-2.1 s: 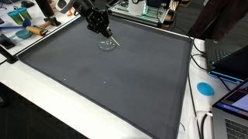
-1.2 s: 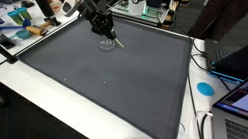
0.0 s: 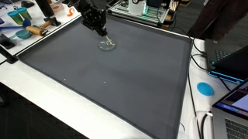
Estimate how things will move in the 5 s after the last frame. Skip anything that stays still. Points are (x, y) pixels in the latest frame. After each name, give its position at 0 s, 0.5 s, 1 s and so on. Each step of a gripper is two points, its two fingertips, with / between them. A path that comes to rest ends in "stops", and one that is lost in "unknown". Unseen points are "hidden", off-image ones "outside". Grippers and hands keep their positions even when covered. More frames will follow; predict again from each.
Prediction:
thin wooden stick: (108, 39) (102, 32) (98, 24) (96, 21) (100, 25) (106, 31) (112, 38) (109, 41) stops
gripper: (104, 36)/(106, 35) (98, 28)/(100, 28) (94, 19)/(96, 19) (92, 15)/(94, 15) (93, 17)/(96, 17) (104, 28)/(106, 28) (109, 35)/(111, 35) (106, 39)/(109, 39) (106, 40)/(108, 41) stops

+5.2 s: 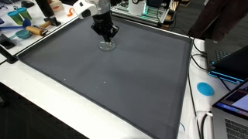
thin wooden stick: (109, 43) (107, 41) (103, 36) (99, 33) (99, 32) (103, 35) (106, 38) (108, 41) (109, 43) (109, 45) (107, 45)
gripper: (107, 41)/(109, 41) (105, 39)/(107, 39) (101, 32)/(103, 32) (96, 28)/(98, 28) (96, 27)/(99, 28) (100, 30)/(103, 30) (104, 35)/(107, 36) (106, 37)/(108, 38) (107, 40)/(109, 41) stops

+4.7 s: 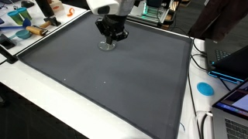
thin wooden stick: (109, 45) (106, 45) (102, 44) (99, 42) (96, 40) (96, 37) (97, 35) (96, 32) stops
gripper: (107, 42)/(110, 43) (105, 41)/(107, 42) (100, 40)/(102, 41) (96, 38)/(99, 39) (91, 35)/(94, 36) (91, 33)/(93, 33) (92, 31)/(94, 31) (92, 29)/(94, 28) stops

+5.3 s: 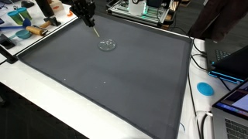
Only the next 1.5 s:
thin wooden stick: (95, 31) (97, 27) (98, 23) (99, 20)
gripper: (91, 27)/(93, 26) (92, 23)/(94, 23) (94, 17)/(96, 17) (95, 14)/(97, 14)

